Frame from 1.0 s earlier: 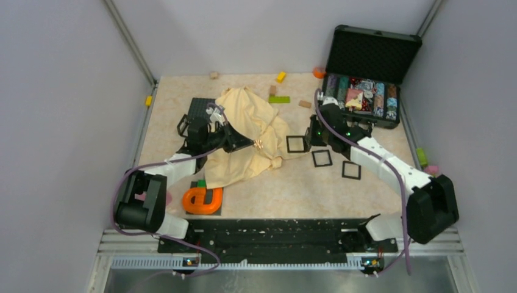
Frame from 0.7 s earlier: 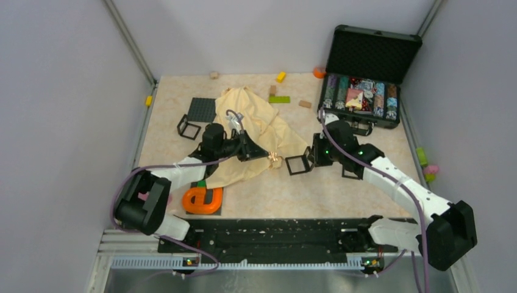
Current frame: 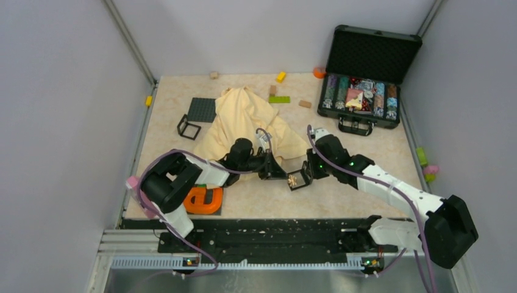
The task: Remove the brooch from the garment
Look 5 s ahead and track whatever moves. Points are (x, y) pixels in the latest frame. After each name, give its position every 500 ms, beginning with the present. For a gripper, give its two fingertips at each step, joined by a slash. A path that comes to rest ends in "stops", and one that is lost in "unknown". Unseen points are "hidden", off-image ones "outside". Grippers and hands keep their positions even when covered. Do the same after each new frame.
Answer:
robot's left gripper: (289, 176)/(289, 176) (294, 176)/(294, 176) (294, 178)/(294, 178) (294, 179)/(296, 178) (288, 171)/(291, 171) (284, 177)/(284, 177) (284, 179)/(284, 179) (285, 178)/(285, 178) (272, 169)/(272, 169) (215, 147)/(234, 146) (176, 147)/(195, 141)
robot's right gripper: (307, 171)/(310, 171) (307, 173)/(309, 172) (307, 174)/(310, 173) (307, 174)/(309, 173) (306, 173)/(308, 172) (300, 178)/(311, 174) (295, 176)/(303, 174) (292, 181)/(294, 181) (292, 178)/(295, 177) (319, 141)/(341, 141) (349, 142)/(370, 146)

